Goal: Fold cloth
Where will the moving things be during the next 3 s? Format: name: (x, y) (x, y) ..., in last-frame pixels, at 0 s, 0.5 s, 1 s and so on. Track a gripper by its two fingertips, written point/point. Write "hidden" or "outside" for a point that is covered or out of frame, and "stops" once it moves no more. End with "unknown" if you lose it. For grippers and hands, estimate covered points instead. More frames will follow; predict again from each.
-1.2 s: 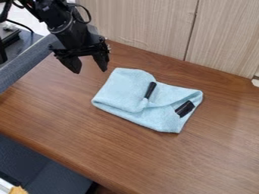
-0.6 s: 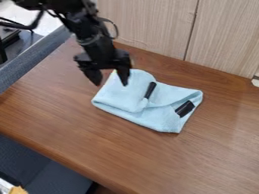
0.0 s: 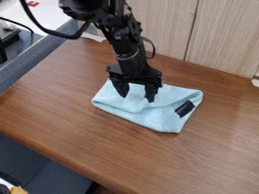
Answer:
light blue cloth: (146, 100) (146, 100) (145, 100) (142, 100) (132, 98) (123, 95) (119, 94)
black robot gripper: (124, 98)/(151, 102) (130, 103)/(148, 108) (129, 98)/(139, 101) (118, 89)/(123, 90) (80, 83)/(85, 83) (49, 83)/(56, 82) (36, 81)/(54, 80)

